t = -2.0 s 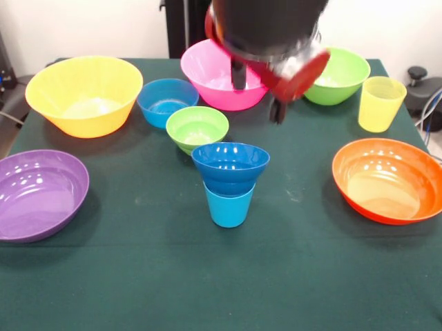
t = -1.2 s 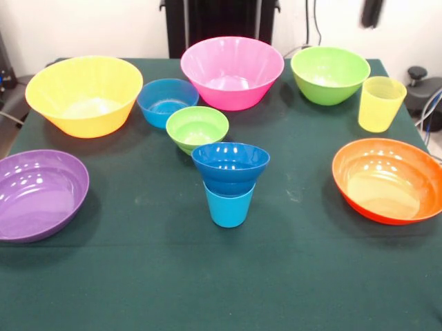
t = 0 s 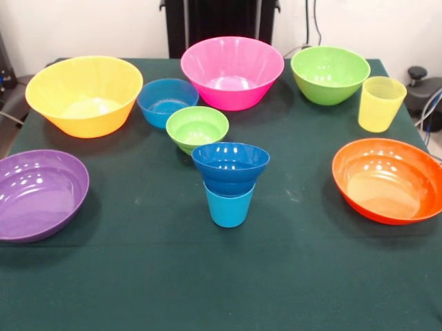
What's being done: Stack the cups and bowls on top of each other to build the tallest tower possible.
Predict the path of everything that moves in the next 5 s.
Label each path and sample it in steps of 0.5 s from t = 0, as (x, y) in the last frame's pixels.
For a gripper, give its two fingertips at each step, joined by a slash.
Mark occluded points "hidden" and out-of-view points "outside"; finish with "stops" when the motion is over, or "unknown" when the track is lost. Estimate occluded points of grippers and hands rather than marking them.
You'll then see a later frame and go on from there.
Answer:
gripper: outside (324, 2)/outside (340, 18)/(323, 5) (334, 38)/(317, 25) (295, 67)/(282, 52) (298, 87)/(284, 72) (332, 86)/(316, 71) (353, 83)/(336, 69) (357, 90)/(341, 76) (353, 116)/(337, 101) (364, 126)/(348, 110)

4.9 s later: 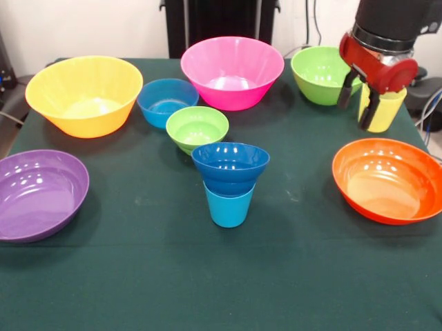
gripper: (359, 125)/(344, 109) (377, 125)/(361, 109) (392, 120)/(376, 105) (405, 112)/(387, 97) (412, 105)/(393, 91) (403, 101)/(386, 87) (398, 105)/(382, 92) (402, 118)/(386, 105) (408, 122)/(392, 109) (404, 121)/(389, 108) (396, 114)/(382, 101)

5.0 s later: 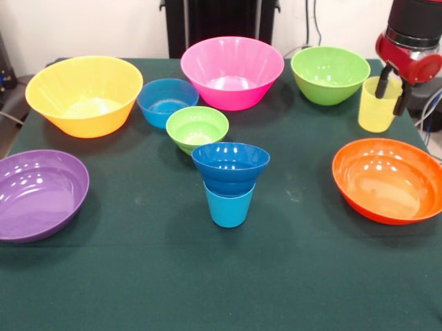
yellow cup: (381, 103) (381, 103) (381, 103) (381, 103) (383, 102) (385, 96) (381, 93) (379, 93) (377, 95) (374, 82) (349, 89)
large green bowl: (329, 75) (329, 75) (329, 75) (329, 75) (329, 75) (329, 75) (329, 75) (329, 75) (328, 74) (323, 70) (321, 70)
gripper: (395, 112)/(381, 99) (389, 107)/(376, 94) (391, 106)/(378, 93) (408, 113)/(394, 101) (407, 114)/(393, 103) (400, 105)/(388, 94) (396, 108)/(384, 97) (395, 108)/(382, 97) (392, 103)/(379, 92) (389, 88)/(389, 88) (360, 98)/(360, 98)

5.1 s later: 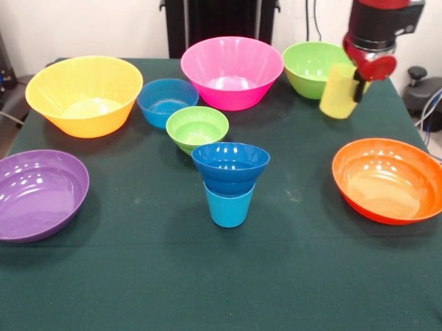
yellow cup: (344, 90) (339, 73) (373, 23) (304, 12) (211, 10) (106, 22) (93, 62) (109, 81) (129, 97) (158, 80) (180, 59)
gripper: (354, 99)/(354, 99) (351, 79)/(351, 79) (395, 19)/(395, 19) outside (215, 6)/(215, 6) (111, 25)/(111, 25) (96, 69)/(96, 69) (113, 93)/(113, 93) (139, 105)/(139, 105) (185, 81)/(185, 81) (196, 64)/(196, 64)

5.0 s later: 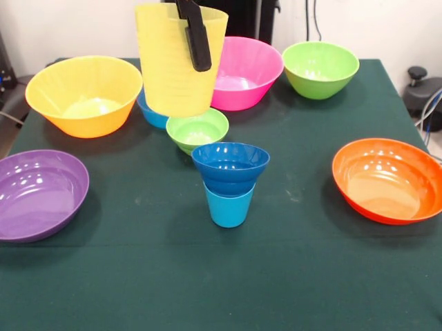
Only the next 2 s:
yellow cup: (180, 59) (193, 70) (214, 81) (227, 81) (229, 79)
gripper: (196, 64)/(196, 64) (203, 71)/(203, 71) (233, 89)/(233, 89) (247, 88)/(247, 88) (243, 81)/(243, 81)

